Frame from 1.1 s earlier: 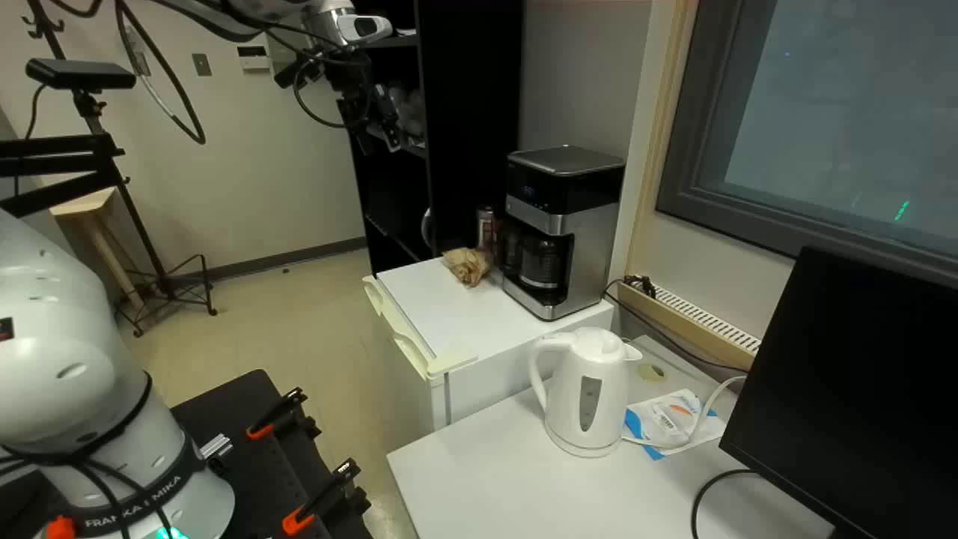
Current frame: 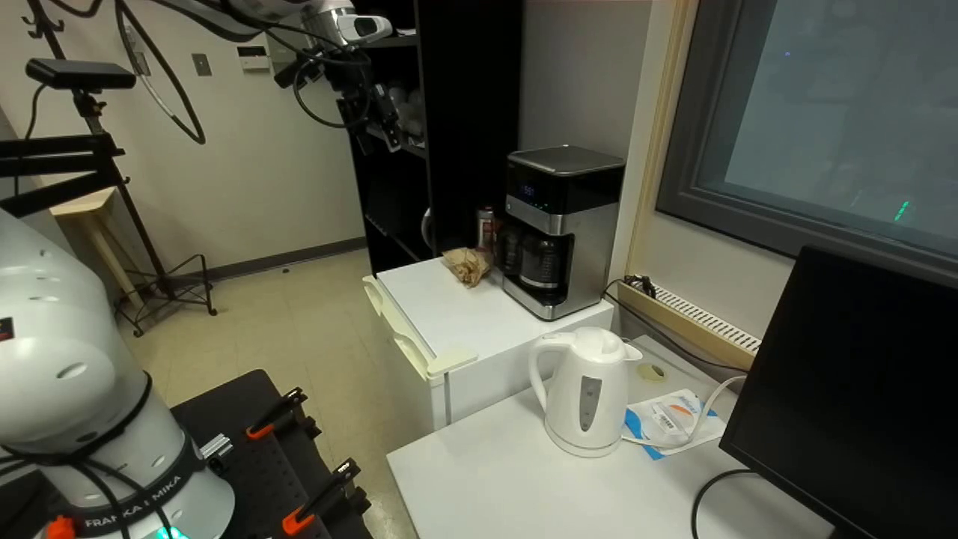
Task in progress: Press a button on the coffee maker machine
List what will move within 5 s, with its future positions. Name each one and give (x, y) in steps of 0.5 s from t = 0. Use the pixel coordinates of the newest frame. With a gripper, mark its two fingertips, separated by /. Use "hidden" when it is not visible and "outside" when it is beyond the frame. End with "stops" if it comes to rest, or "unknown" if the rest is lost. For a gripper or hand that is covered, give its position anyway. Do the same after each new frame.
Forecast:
gripper: (397, 150)/(374, 154) (397, 151)/(374, 154) (419, 170)/(388, 180) (455, 183)/(421, 203) (475, 191)/(460, 205) (478, 201)/(478, 201) (484, 203)/(484, 203) (491, 207)/(491, 207) (499, 203)/(498, 203) (504, 204)/(503, 205) (506, 205)/(506, 206)

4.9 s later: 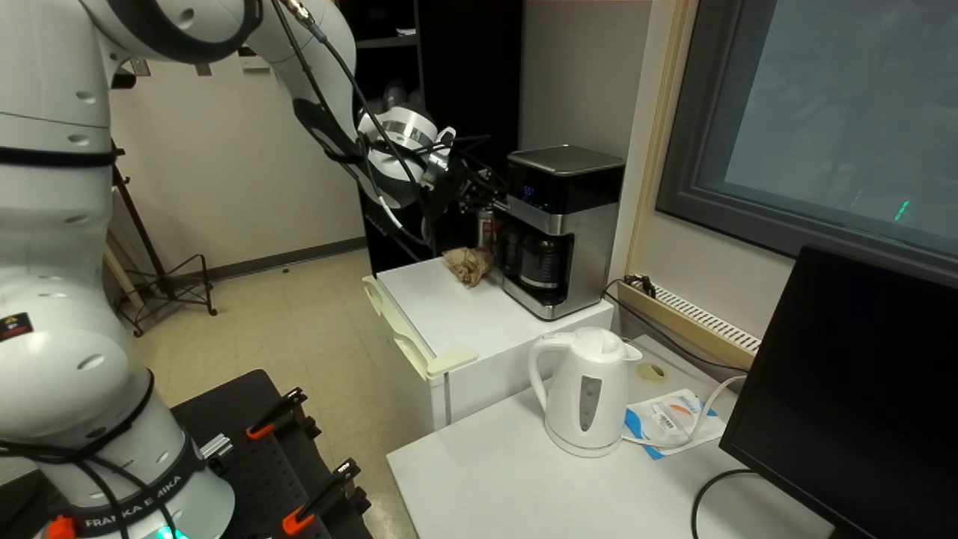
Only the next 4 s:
gripper: (506, 205)/(506, 206) (508, 206)/(507, 206) (507, 207)/(507, 207) (506, 206)/(506, 207) (500, 209)/(499, 209) (484, 208)/(484, 208) (472, 209)/(472, 209) (460, 236)/(459, 237) (438, 287)/(437, 287)

